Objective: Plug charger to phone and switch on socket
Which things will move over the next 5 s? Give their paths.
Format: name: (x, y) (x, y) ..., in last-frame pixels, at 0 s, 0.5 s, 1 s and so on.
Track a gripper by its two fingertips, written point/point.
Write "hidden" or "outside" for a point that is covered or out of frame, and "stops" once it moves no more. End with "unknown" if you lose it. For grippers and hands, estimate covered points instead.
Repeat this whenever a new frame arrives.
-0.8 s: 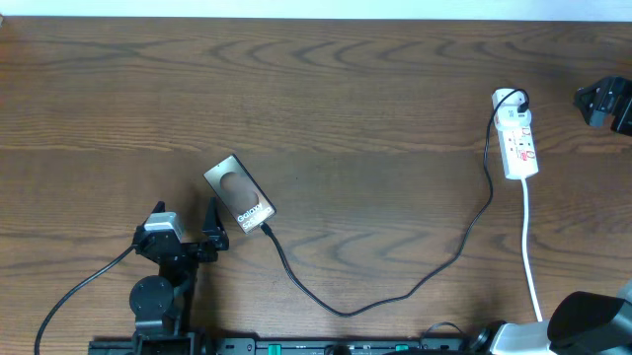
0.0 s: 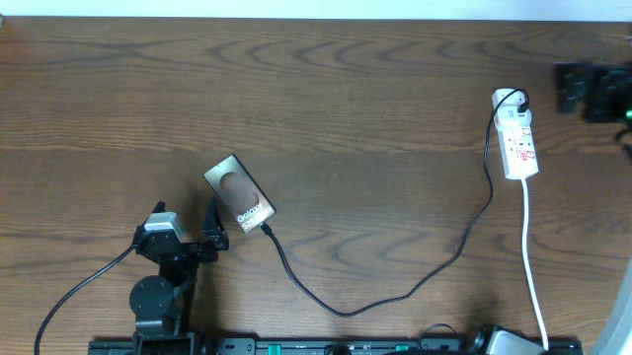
robot's right gripper: (556, 68)/(619, 67) (452, 124)/(511, 100) (434, 197)/(487, 175) (438, 211)/(492, 195) (451, 205)/(506, 197) stops

